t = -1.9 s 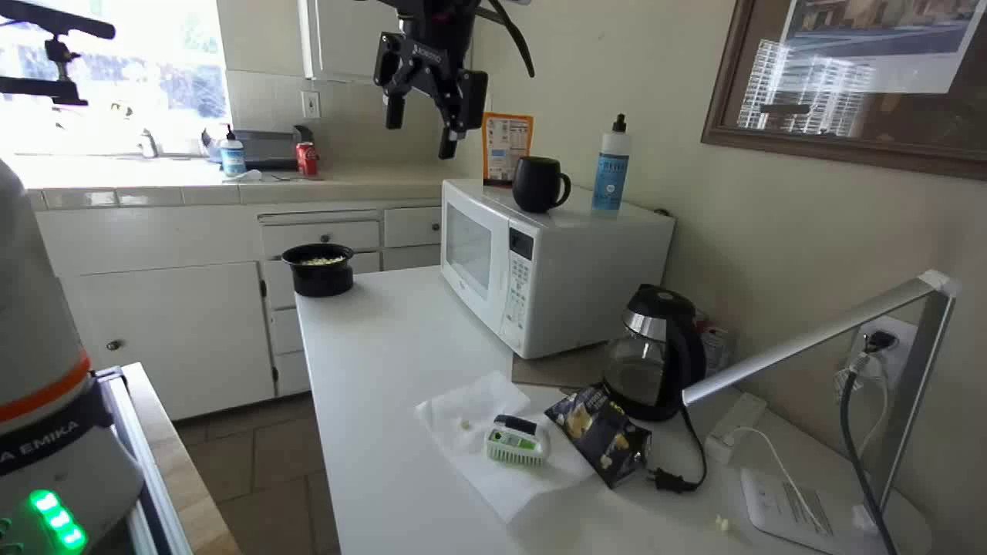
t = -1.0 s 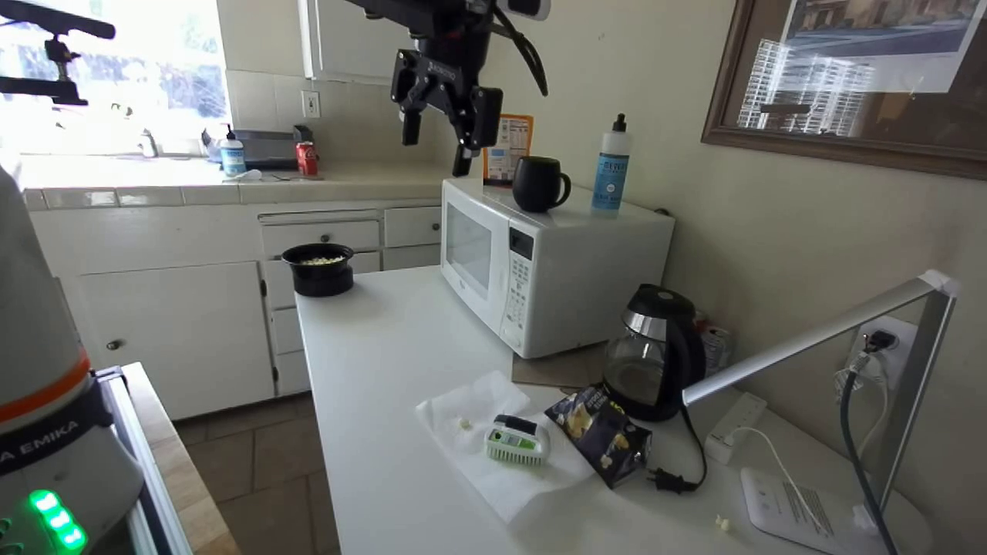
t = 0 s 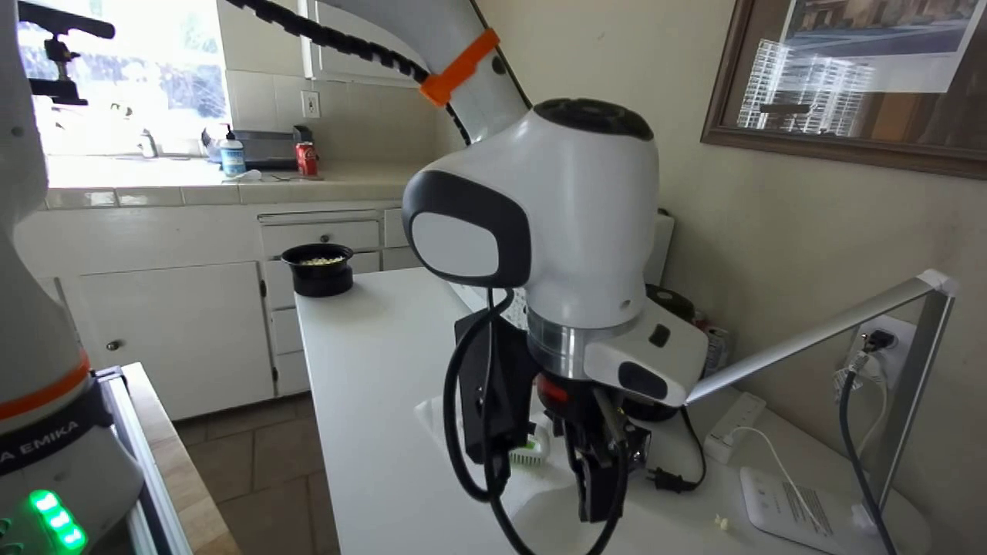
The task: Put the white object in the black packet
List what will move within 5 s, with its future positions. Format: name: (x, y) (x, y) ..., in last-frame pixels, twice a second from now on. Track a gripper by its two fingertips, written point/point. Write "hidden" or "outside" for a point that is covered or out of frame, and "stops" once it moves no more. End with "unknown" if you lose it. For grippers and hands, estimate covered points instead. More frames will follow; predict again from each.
gripper: (590, 511)/(562, 435) (599, 503)/(569, 428) outside/(614, 488) outside outside outside outside outside outside stops

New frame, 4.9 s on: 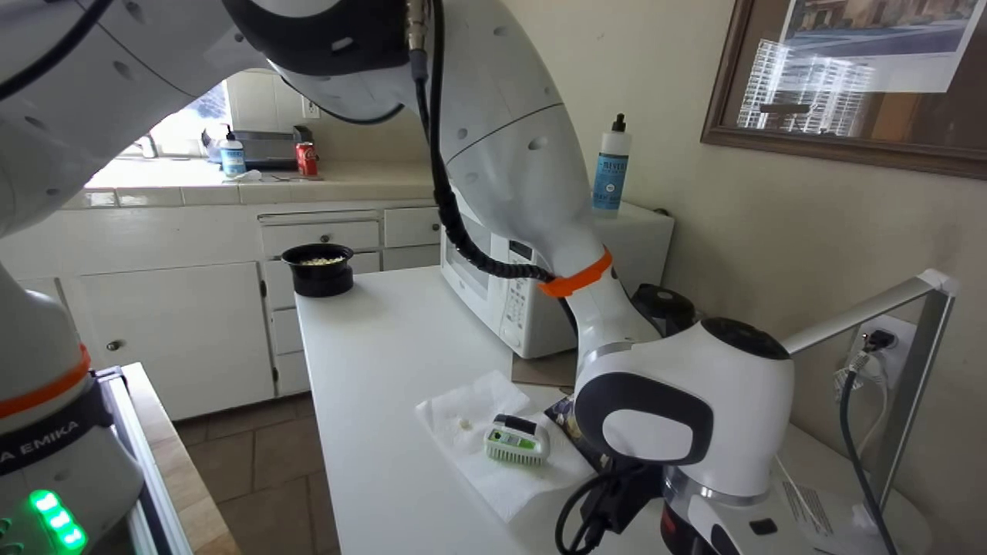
gripper: outside outside outside (624, 495)/(628, 486) (615, 447)/(621, 439) (637, 466)/(644, 459) (639, 473)/(646, 466) (632, 473)/(638, 466) (628, 467)/(634, 460) (614, 455)/(621, 447) (602, 459)/(626, 432)

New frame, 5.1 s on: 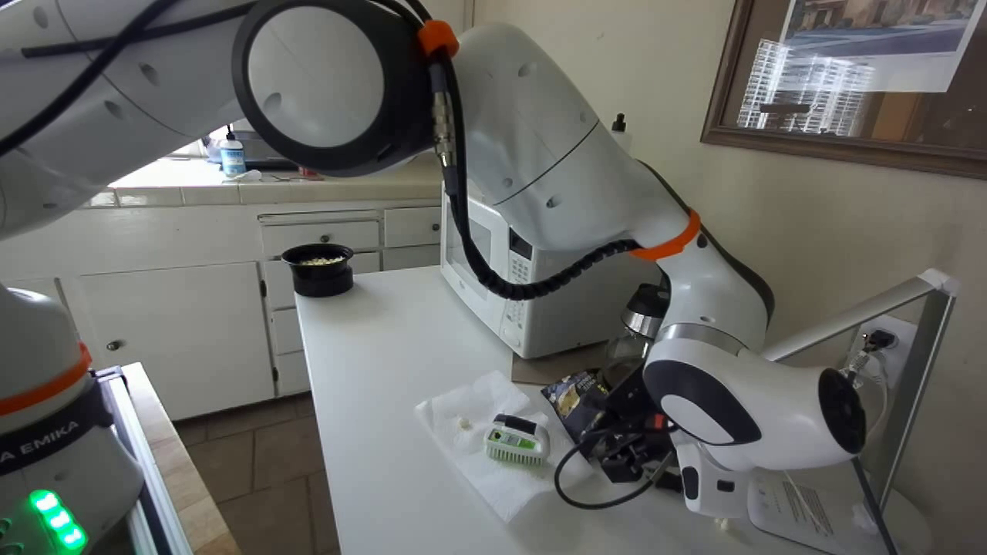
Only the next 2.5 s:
gripper: (602, 463)/(631, 431) (641, 505)/(672, 463) (714, 551)/(732, 494) outside/(747, 506) (679, 528)/(643, 455) (601, 487)/(563, 420)

